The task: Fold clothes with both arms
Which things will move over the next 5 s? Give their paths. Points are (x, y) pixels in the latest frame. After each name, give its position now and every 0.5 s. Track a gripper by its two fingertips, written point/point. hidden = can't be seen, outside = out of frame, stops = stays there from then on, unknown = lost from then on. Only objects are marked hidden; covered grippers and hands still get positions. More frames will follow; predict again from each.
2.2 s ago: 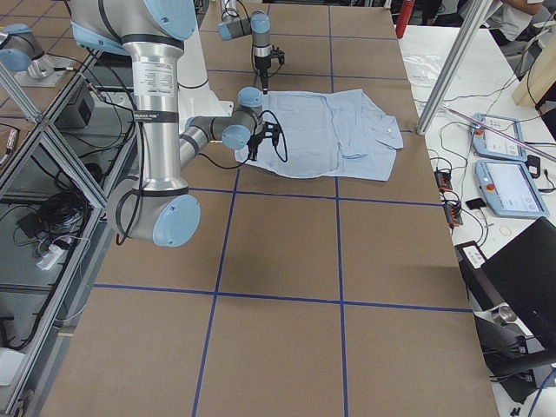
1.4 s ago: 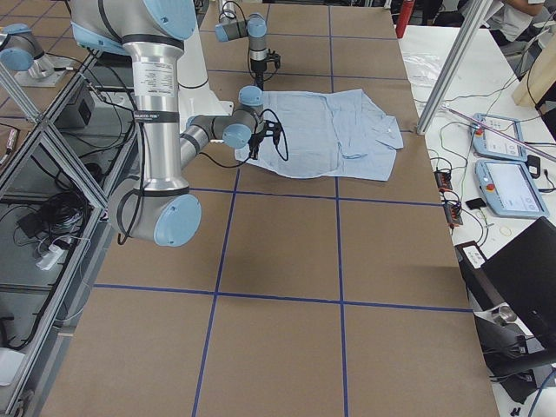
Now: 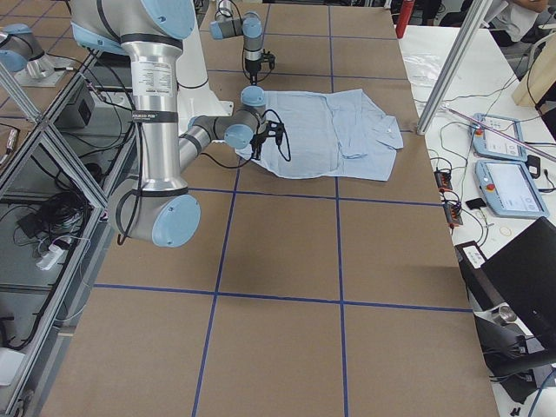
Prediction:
light blue shirt: (321, 136) (321, 135) (327, 134) (334, 134) (341, 135) (348, 135) (352, 135) stops
robot's left gripper: (254, 93)/(254, 94) (253, 90)/(253, 90) (265, 82)/(265, 83) (280, 73)/(280, 73) (287, 70)/(287, 70) (316, 66)/(316, 66) (344, 68)/(344, 68) (357, 74)/(357, 74) (361, 79)/(361, 79) (362, 80)/(363, 81) (358, 76)/(364, 80)
robot's right gripper: (258, 159)/(258, 159) (260, 158)/(260, 159) (276, 152)/(276, 152) (288, 147)/(288, 147) (297, 144)/(297, 144) (327, 139)/(327, 139) (361, 143)/(361, 143) (376, 145)/(376, 145) (381, 154)/(381, 154) (377, 151)/(377, 153) (370, 150)/(368, 165)

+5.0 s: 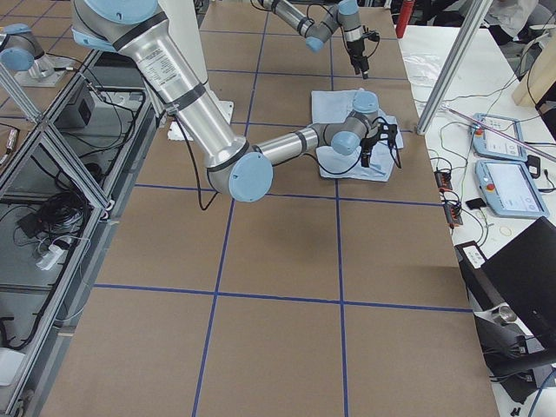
light blue shirt: (355, 136) (355, 136) (354, 136) (353, 137) (351, 139) (333, 143) (305, 150) (277, 157) stops
robot's left gripper: (358, 76)/(364, 80) (355, 74)/(362, 78) (354, 73)/(361, 77) (354, 73)/(360, 77) (353, 73)/(360, 78) (352, 72)/(359, 76) (349, 74)/(355, 77) (346, 74)/(352, 78) (331, 83)/(336, 86) (306, 102)/(313, 107) (297, 107)/(303, 113)
robot's right gripper: (368, 150)/(365, 167) (346, 159)/(343, 178) (335, 165)/(332, 183) (329, 169)/(328, 175) (322, 171)/(322, 171) (276, 171)/(276, 171) (226, 158)/(226, 159) (203, 151)/(203, 151) (233, 130)/(232, 143) (261, 123)/(259, 144) (266, 124)/(264, 145)

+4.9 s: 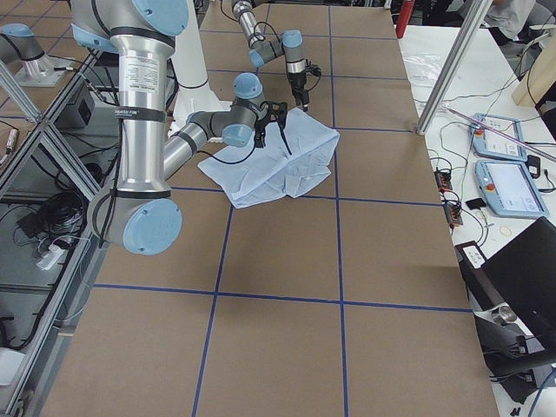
light blue shirt: (275, 158) (275, 158) (275, 158) (275, 158) (275, 158) (275, 158) (275, 158) (275, 158) (275, 158) (287, 152) (302, 145)
robot's left gripper: (299, 106)/(305, 112) (293, 110)/(299, 116) (292, 109)/(296, 114) (290, 112)/(290, 112) (289, 110)/(291, 114) (288, 108)/(292, 114) (289, 111)/(292, 114) (289, 112)/(291, 114) (291, 113)/(291, 113) (309, 105)/(309, 105) (340, 103)/(340, 103)
robot's right gripper: (266, 124)/(263, 145) (268, 124)/(265, 145) (268, 124)/(266, 145) (269, 125)/(267, 146) (270, 126)/(267, 147) (271, 127)/(268, 148) (272, 128)/(269, 149) (273, 129)/(270, 149) (274, 130)/(271, 151) stops

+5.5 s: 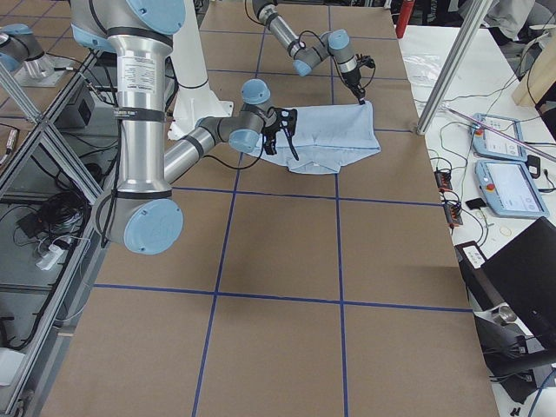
robot's left gripper: (362, 105)/(362, 105) (367, 105)/(369, 106) (366, 91)/(371, 97) (354, 75)/(357, 81) (342, 63)/(344, 69) (340, 62)/(343, 68) (339, 62)/(342, 68) (339, 63)/(341, 70) stops
robot's right gripper: (278, 132)/(275, 152) (278, 132)/(275, 153) (282, 131)/(279, 151) (281, 125)/(279, 142) (271, 122)/(272, 136) (262, 129)/(266, 140) (261, 132)/(266, 142) (263, 134)/(269, 144) (266, 139)/(271, 149) (264, 147)/(269, 157) (261, 158)/(266, 168)

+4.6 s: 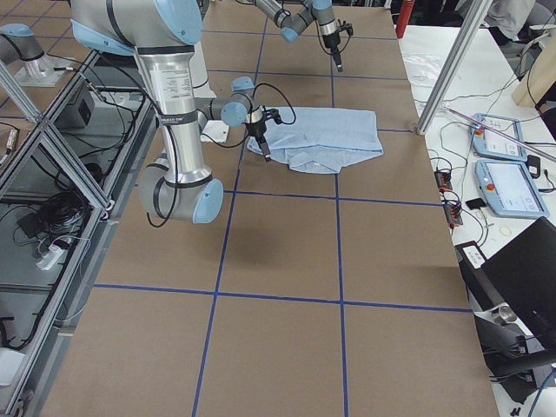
robot's left gripper: (338, 66)/(340, 72) (337, 67)/(339, 73) (337, 67)/(339, 73) (337, 67)/(339, 73) (337, 67)/(339, 73) (337, 67)/(339, 73) (338, 67)/(340, 74) (337, 69)/(339, 76) (334, 73)/(336, 79) (332, 74)/(335, 79) (311, 81)/(314, 85)
robot's right gripper: (263, 151)/(268, 162) (262, 157)/(267, 167) (278, 138)/(284, 148) (291, 131)/(298, 140) (291, 137)/(298, 146) (289, 140)/(297, 149) (291, 143)/(299, 152) (299, 153)/(307, 162) (301, 168)/(310, 178) (307, 154)/(316, 166) (296, 140)/(302, 155)

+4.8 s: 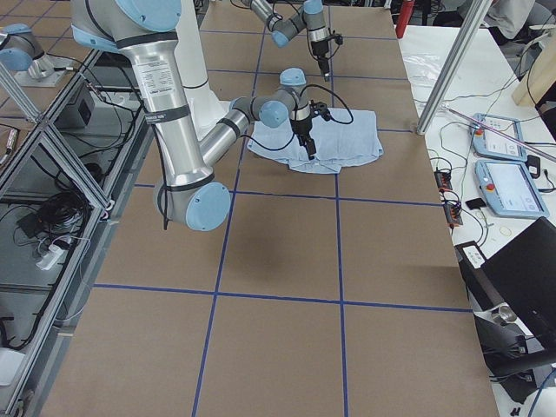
robot's left gripper: (323, 78)/(326, 82) (292, 85)/(296, 89) (269, 99)/(273, 105) (263, 103)/(266, 110) (261, 106)/(264, 112) (261, 107)/(264, 113) (260, 108)/(263, 114) stops
robot's right gripper: (302, 146)/(311, 159) (286, 138)/(290, 153) (274, 135)/(275, 151) stops

